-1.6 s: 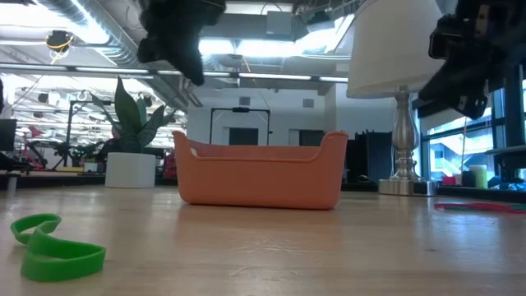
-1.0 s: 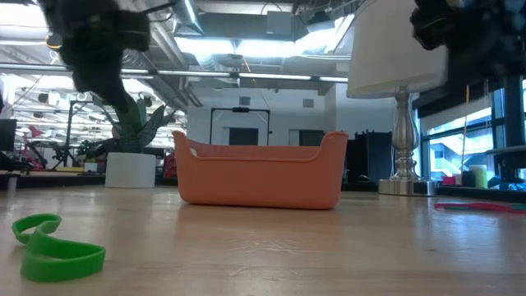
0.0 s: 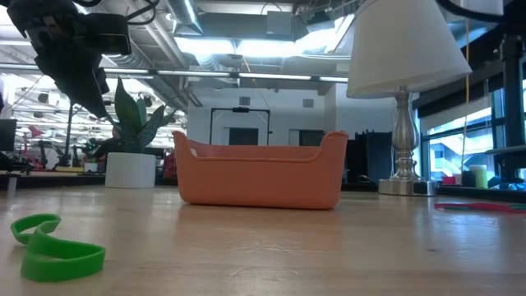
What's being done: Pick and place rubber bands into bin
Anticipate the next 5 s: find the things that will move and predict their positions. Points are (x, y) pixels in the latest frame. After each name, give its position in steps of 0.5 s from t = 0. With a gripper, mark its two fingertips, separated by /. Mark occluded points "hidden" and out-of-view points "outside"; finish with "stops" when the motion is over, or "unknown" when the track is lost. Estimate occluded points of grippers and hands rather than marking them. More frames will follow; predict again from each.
gray-blue rubber band: hidden hidden hidden hidden hidden (248, 103) (257, 138) hidden hidden hidden hidden
robot's left gripper: (103, 117)/(103, 117) (106, 115)/(106, 115) (99, 114)/(99, 114) (94, 113)/(94, 113) (98, 114)/(98, 114) (104, 115)/(104, 115) (120, 111)/(120, 111) (130, 102)/(130, 102) stops
robot's right gripper: outside outside outside outside (293, 35)/(293, 35) (261, 70)/(261, 70) (264, 125)/(264, 125) (264, 139)/(264, 139) (248, 157)/(248, 158) (254, 154)/(265, 159) (265, 122)/(281, 132)

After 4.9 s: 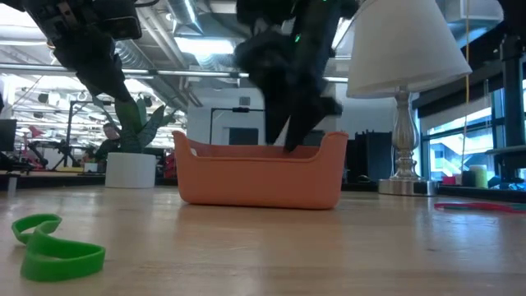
robot's left gripper: (129, 101)/(129, 101) (132, 93)/(132, 93) (133, 88)/(133, 88) outside outside outside outside outside outside (45, 13)/(45, 13) outside
robot's right gripper: (268, 145)/(286, 152) (322, 80)/(327, 93) (435, 82)/(431, 99) (452, 109)/(445, 123) (450, 110)/(443, 123) (443, 109)/(437, 121) (441, 108)/(436, 121) (437, 104)/(432, 117) (434, 103)/(429, 116) stops

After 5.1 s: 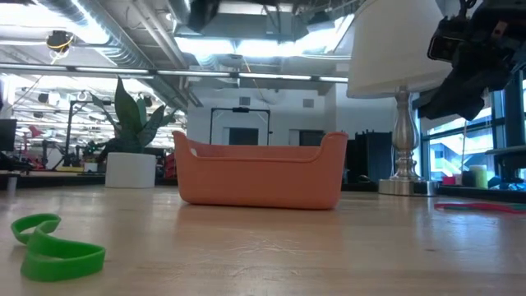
gray rubber band: (230, 66) (230, 107) (230, 149) hidden hidden hidden hidden hidden hidden hidden hidden
robot's left gripper: (278, 1)/(279, 1) (264, 58)/(264, 58) (229, 141)/(229, 141) (231, 153)/(236, 151) (233, 119)/(242, 113) (185, 93)/(185, 92) (160, 105)/(160, 104) (160, 113)/(160, 113) stops
robot's right gripper: (431, 104)/(426, 116) (430, 105)/(426, 117) (428, 115)/(424, 125) (428, 122)/(424, 132) (419, 110)/(416, 122) (373, 63)/(372, 73) (280, 72)/(281, 72) (264, 145)/(270, 145) (262, 170)/(286, 172) (267, 203)/(291, 201) (274, 204)/(281, 203)

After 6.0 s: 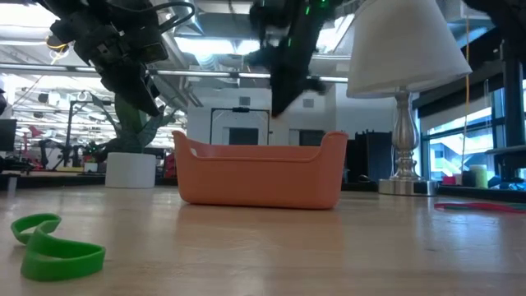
yellow rubber band: (275, 132) (273, 136) (272, 140) (269, 148) (266, 154) hidden hidden hidden hidden hidden hidden
green rubber band: (56, 248) (56, 248) (56, 248) (56, 248) (56, 248) (56, 248) (56, 248) (56, 248) (56, 248) (56, 248) (59, 237)
robot's left gripper: (157, 115)/(157, 115) (160, 113)/(160, 113) (161, 112)/(161, 112) (161, 112)/(161, 112) (162, 112)/(162, 112) (173, 109)/(173, 109) (184, 90)/(183, 90) (201, 65)/(200, 65) (193, 79)/(176, 75) (87, 203)/(17, 210) (38, 255)/(15, 260)
robot's right gripper: (274, 118)/(274, 118) (269, 80)/(269, 80) (292, 98)/(292, 98) (261, 150)/(261, 151) (278, 152)/(288, 157) (325, 110)/(328, 111) (417, 110)/(417, 111) (459, 124)/(459, 125) (480, 135)/(479, 135) stops

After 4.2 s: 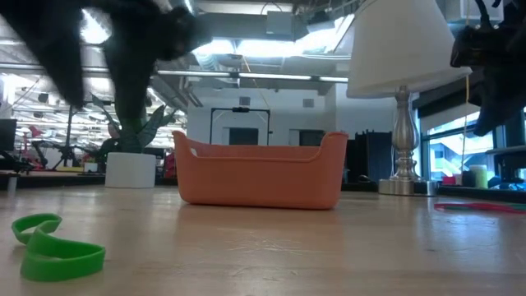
green rubber band: (56, 248) (56, 248) (61, 230) (227, 87) (250, 132) (232, 152) hidden hidden hidden hidden hidden
robot's left gripper: (138, 123)/(94, 117) (71, 245)/outside (25, 231)/(23, 231) (228, 77)/(228, 77) (236, 129)/(237, 128) (221, 152)/(222, 152) (216, 152)/(227, 152) (212, 118)/(221, 117) (197, 75)/(197, 75) (154, 84)/(154, 84) (130, 86)/(130, 86)
robot's right gripper: (480, 134)/(480, 134) (480, 134)/(480, 134) (476, 133)/(475, 134) (472, 131)/(471, 131) (470, 129)/(470, 130) (470, 129)/(470, 130) (471, 129)/(470, 130) (468, 129)/(468, 129) (450, 111)/(450, 112) (434, 110)/(434, 110) (463, 152)/(463, 152)

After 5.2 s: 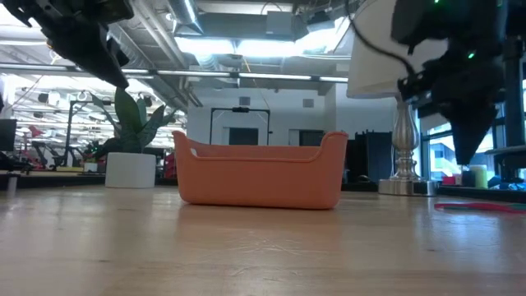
red rubber band: (482, 207) (482, 207) (485, 190) (489, 173) (465, 144) (402, 99) (339, 53) (308, 102) (285, 146) (284, 156) hidden
robot's left gripper: (127, 87)/(127, 87) (126, 87)/(126, 87) (126, 87)/(126, 87) (126, 87)/(126, 87) (127, 86)/(127, 86) (129, 85)/(128, 85) (130, 86)/(130, 86) (132, 88)/(132, 88) (121, 99)/(121, 99) stops
robot's right gripper: (461, 166)/(462, 165) (438, 195)/(440, 193) (444, 216)/(444, 213) (452, 174)/(452, 174) (481, 98)/(481, 98) (435, 44)/(435, 44) (344, 5)/(344, 5) (303, 72)/(303, 72) (297, 127)/(297, 127) (282, 148)/(284, 149) (270, 143)/(278, 146)

